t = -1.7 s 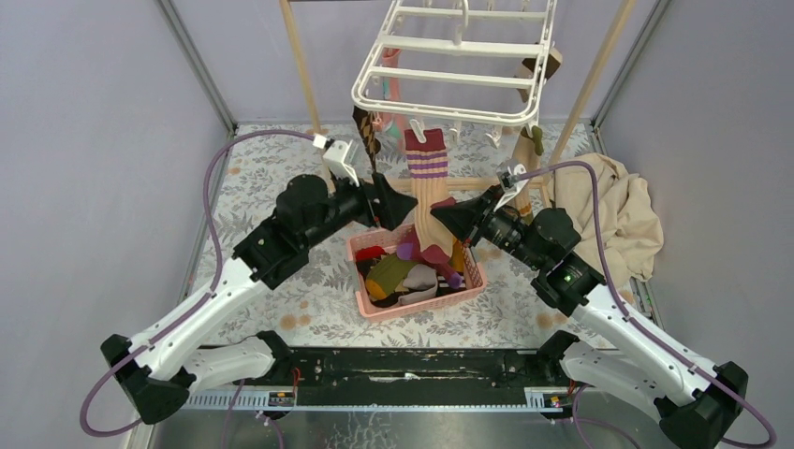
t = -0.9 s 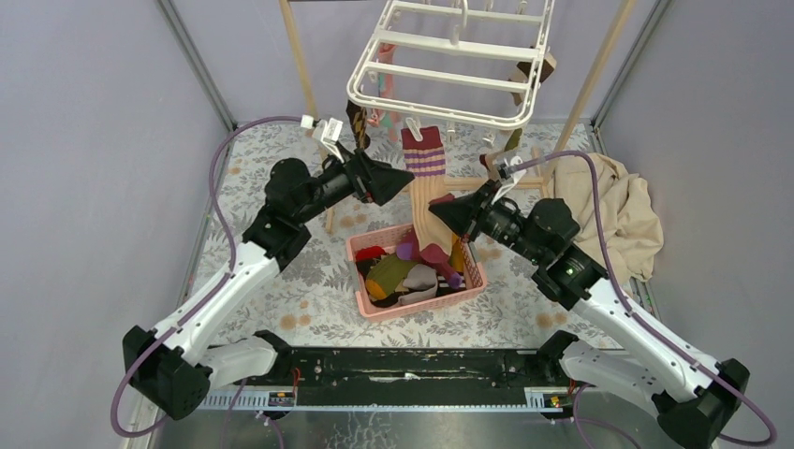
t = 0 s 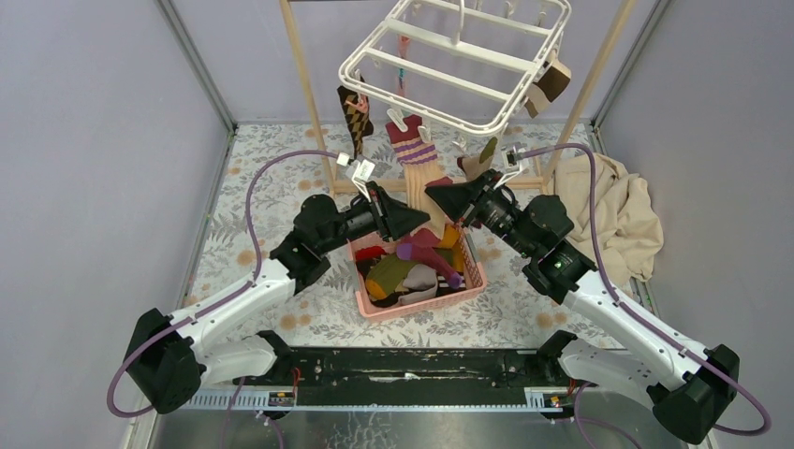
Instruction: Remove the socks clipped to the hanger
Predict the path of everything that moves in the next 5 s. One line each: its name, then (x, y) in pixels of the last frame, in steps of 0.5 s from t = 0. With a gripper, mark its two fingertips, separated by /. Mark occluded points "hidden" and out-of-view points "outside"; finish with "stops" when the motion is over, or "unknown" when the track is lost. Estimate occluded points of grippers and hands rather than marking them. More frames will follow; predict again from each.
beige sock with purple stripes: (421, 181) (402, 178) (373, 173) (366, 169) (375, 173) (390, 179) (418, 187) (442, 189) (445, 176) (432, 167) (425, 165)
brown argyle sock: (357, 130) (363, 123) (356, 115) (357, 114) (360, 118) (367, 134) (382, 157) (402, 174) (403, 177) (396, 172) (380, 162)
beige sock with olive cuff: (476, 177) (478, 180) (470, 189) (472, 185) (478, 182) (498, 174) (513, 157) (524, 136) (512, 139) (528, 142) (517, 163)
pink patterned sock: (403, 79) (411, 84) (408, 78) (406, 78) (401, 76) (393, 80) (388, 98) (369, 110) (373, 102) (372, 101) (384, 99)
brown and beige sock: (546, 86) (547, 98) (546, 96) (552, 92) (550, 82) (545, 66) (525, 41) (481, 37) (480, 34) (493, 42) (510, 53)
robot's left gripper: (426, 211)/(431, 214) (416, 204)/(416, 204) (376, 202)/(376, 202) (366, 191)/(366, 191) (374, 194)/(374, 194) (388, 201)/(388, 201) (419, 203)/(419, 203) (444, 206)/(444, 206) (446, 182)/(446, 182) (429, 162)/(429, 162) (425, 160)/(425, 160)
robot's right gripper: (428, 187)/(428, 187) (428, 194)/(433, 191) (427, 174)/(436, 168) (398, 136)/(406, 131) (401, 130)/(411, 127) (423, 120)/(437, 116) (469, 111)/(485, 109) (503, 98)/(520, 99) (497, 99)/(516, 99) (488, 100)/(512, 98) (469, 133)/(491, 130)

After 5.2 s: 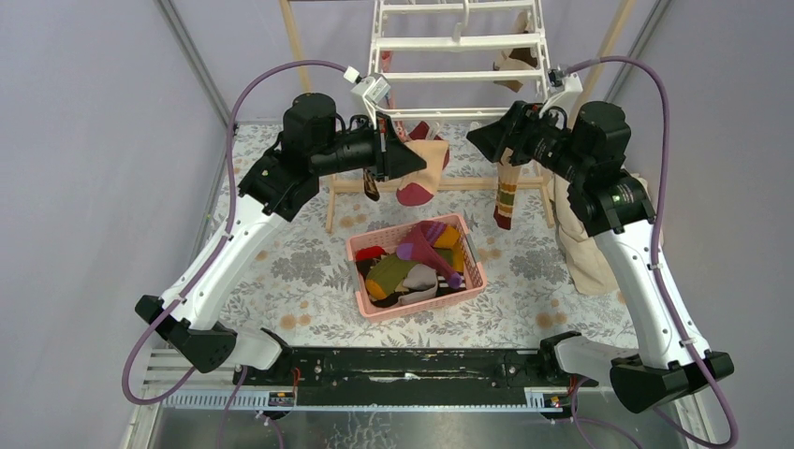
white clip hanger: (460, 46) (457, 40) (444, 47) (449, 46) stops
beige sock with purple stripes: (423, 164) (422, 167) (440, 163) (438, 165) (436, 166) (432, 166) (420, 170) (398, 174) (373, 166) (362, 158) (365, 158)
brown argyle sock: (373, 158) (393, 170) (421, 159) (429, 183) (413, 178) (387, 168) (371, 150) (363, 135) (357, 127) (359, 129) (364, 140)
beige sock with olive cuff: (510, 174) (541, 145) (512, 115) (526, 118) (521, 143) (518, 156) (507, 168) (497, 174) (491, 181) (490, 185) (500, 178)
pink patterned sock: (391, 98) (380, 99) (382, 116) (371, 153) (375, 127) (382, 105) (386, 93) (389, 85) (396, 81) (397, 81) (390, 84)
brown and beige sock: (517, 58) (501, 30) (452, 41) (456, 28) (480, 38) (502, 48) (527, 59) (540, 71) (542, 74) (543, 72) (531, 71)
robot's left gripper: (425, 161)/(425, 161) (420, 167)/(420, 167) (422, 177)/(422, 177) (429, 169)/(429, 169) (431, 166)/(431, 166) (431, 166)/(431, 166) (428, 170)/(428, 170) (406, 191)/(406, 191) (369, 176)/(369, 176) (359, 156)/(359, 156) (363, 156)/(363, 156)
robot's right gripper: (469, 133)/(491, 131) (486, 112)/(509, 114) (521, 76)/(542, 83) (517, 80)/(537, 87) (522, 88)/(546, 93) (513, 109)/(532, 111) (461, 139)/(475, 135) (414, 158)/(430, 150) (399, 137)/(418, 132) (380, 136)/(400, 132) (389, 123)/(411, 122)

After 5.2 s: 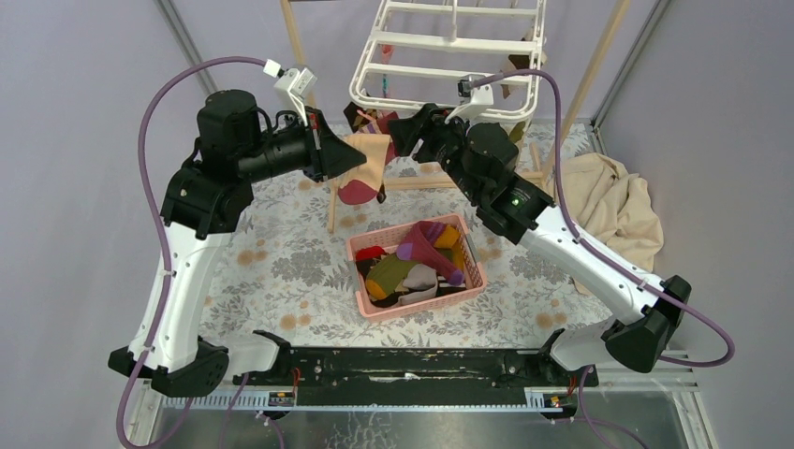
beige sock with purple stripes: (366, 159) (368, 159) (370, 158) (371, 163) (370, 167) (369, 170) (345, 209) (366, 226) (375, 256) (386, 285) (385, 288)
brown argyle sock: (368, 148) (367, 153) (378, 162) (372, 160) (371, 156) (368, 151) (372, 150) (366, 149) (384, 164) (383, 166) (387, 170)
beige sock with olive cuff: (505, 174) (516, 166) (530, 155) (527, 155) (525, 156) (521, 157) (521, 160) (520, 156) (539, 146) (522, 145) (536, 146)
pink patterned sock: (386, 87) (378, 92) (380, 94) (381, 93) (383, 92) (384, 92) (386, 93) (382, 97) (387, 103) (387, 108) (373, 114)
brown and beige sock: (520, 69) (520, 62) (517, 57) (513, 59) (513, 59) (511, 57) (527, 56) (512, 56) (510, 63) (502, 45) (502, 55)
robot's left gripper: (364, 155)/(364, 155) (362, 157)/(362, 157) (357, 161)/(357, 161) (359, 168)/(359, 168) (359, 175)/(359, 175) (360, 179)/(360, 179) (361, 190)/(361, 190) (371, 213)/(371, 213) (380, 245)/(380, 245) (391, 275)/(396, 274) (375, 268)/(398, 266)
robot's right gripper: (389, 122)/(412, 121) (399, 126)/(422, 126) (427, 119)/(446, 121) (423, 114)/(441, 115) (417, 117)/(430, 118) (418, 119)/(425, 119) (421, 120)/(422, 120) (424, 139)/(439, 138) (437, 169)/(455, 167) (442, 187)/(461, 184) (442, 193)/(462, 190)

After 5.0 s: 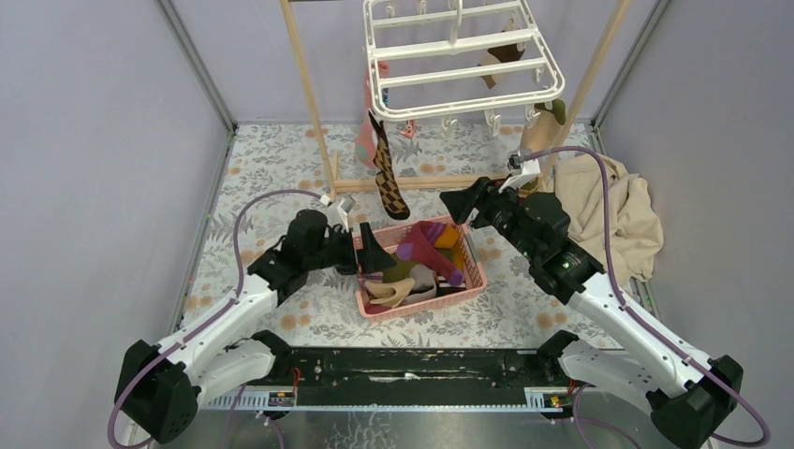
brown argyle sock: (387, 170) (376, 157) (369, 145) (367, 142) (360, 143) (351, 150) (357, 162) (375, 169) (388, 166) stops
beige sock with olive cuff: (537, 146) (525, 152) (520, 158) (516, 159) (509, 160) (511, 160) (520, 155) (519, 153) (531, 151) stops
pink patterned sock: (372, 114) (378, 102) (382, 94) (382, 93) (379, 95) (379, 99) stops
brown and beige sock: (502, 56) (510, 58) (515, 62) (520, 63) (518, 67) (515, 70) (519, 63) (505, 61) stops
robot's left gripper: (375, 265)/(398, 264) (367, 214)/(395, 215) (357, 194)/(388, 190) (373, 172)/(388, 170) (367, 162)/(367, 162) (352, 177)/(352, 177) (358, 195)/(358, 195) (383, 201)/(383, 201) (403, 203)/(403, 203) (404, 203)/(404, 203) (378, 191)/(416, 200)
robot's right gripper: (442, 193)/(462, 190) (441, 197)/(461, 194) (441, 199)/(461, 195) (450, 205)/(469, 201) (447, 212)/(466, 208) (441, 221)/(455, 216) (429, 215)/(441, 213) (412, 199)/(421, 207) (413, 183)/(420, 195) (410, 181)/(411, 184) (417, 181)/(417, 181)

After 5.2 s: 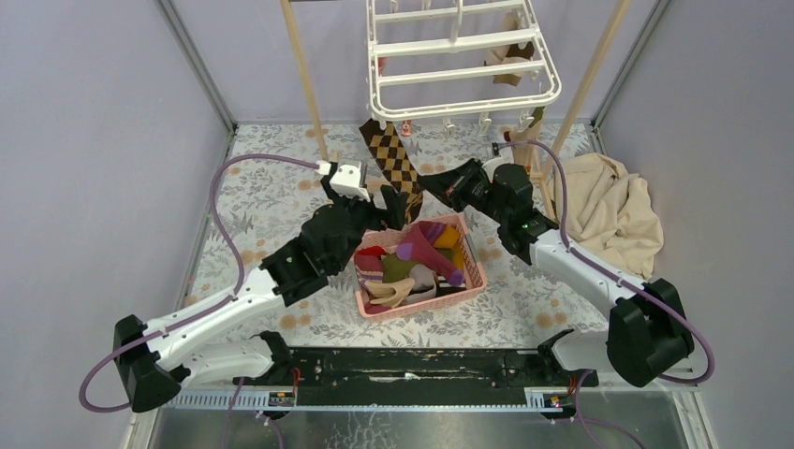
brown argyle sock: (396, 166) (400, 167) (404, 167) (405, 168) (405, 169) (404, 182) (414, 223) (425, 241) (428, 248) stops
brown and beige sock: (509, 55) (504, 57) (500, 56) (494, 56) (490, 55) (495, 54) (502, 56) (500, 59) (505, 60) stops
robot's left gripper: (369, 187)/(407, 193) (350, 162)/(388, 163) (356, 118)/(386, 116) (365, 114)/(390, 113) (370, 108)/(394, 108) (378, 108)/(387, 109) (380, 109)/(387, 109) (368, 112)/(390, 113) (357, 127)/(385, 128) (355, 170)/(388, 171) (387, 239)/(420, 245)
robot's right gripper: (421, 180)/(421, 180) (426, 178)/(426, 178) (426, 179)/(426, 179) (426, 179)/(426, 179) (426, 180)/(426, 180) (426, 181)/(426, 181) (428, 201)/(428, 201) (431, 232)/(431, 232) (427, 254)/(430, 255) (436, 250)/(454, 249) (440, 249)/(461, 246)

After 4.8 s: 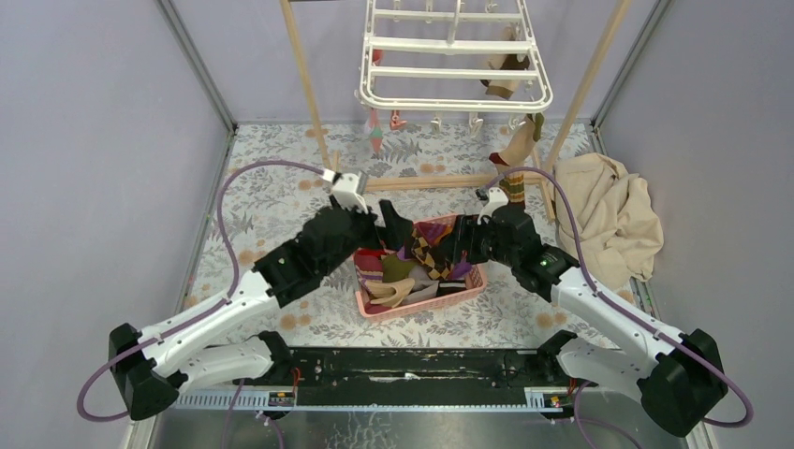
beige sock with olive cuff: (516, 159) (518, 158) (520, 157) (522, 156) (520, 156) (522, 154) (521, 154) (519, 154) (515, 155) (496, 164) (479, 172)
robot's left gripper: (380, 217)/(413, 222) (383, 263)/(417, 268) (377, 261)/(410, 264) (377, 246)/(411, 249) (379, 235)/(413, 238) (370, 228)/(405, 231) (365, 229)/(399, 232) (363, 232)/(396, 236) (364, 233)/(398, 237) (384, 230)/(417, 236) (409, 208)/(444, 217)
robot's right gripper: (439, 247)/(459, 244) (440, 249)/(460, 246) (440, 257)/(460, 253) (458, 275)/(476, 273) (468, 266)/(490, 266) (482, 209)/(518, 212) (507, 186)/(543, 193) (502, 175)/(532, 179) (505, 168)/(510, 168) (488, 179)/(489, 179) (461, 198)/(461, 198)

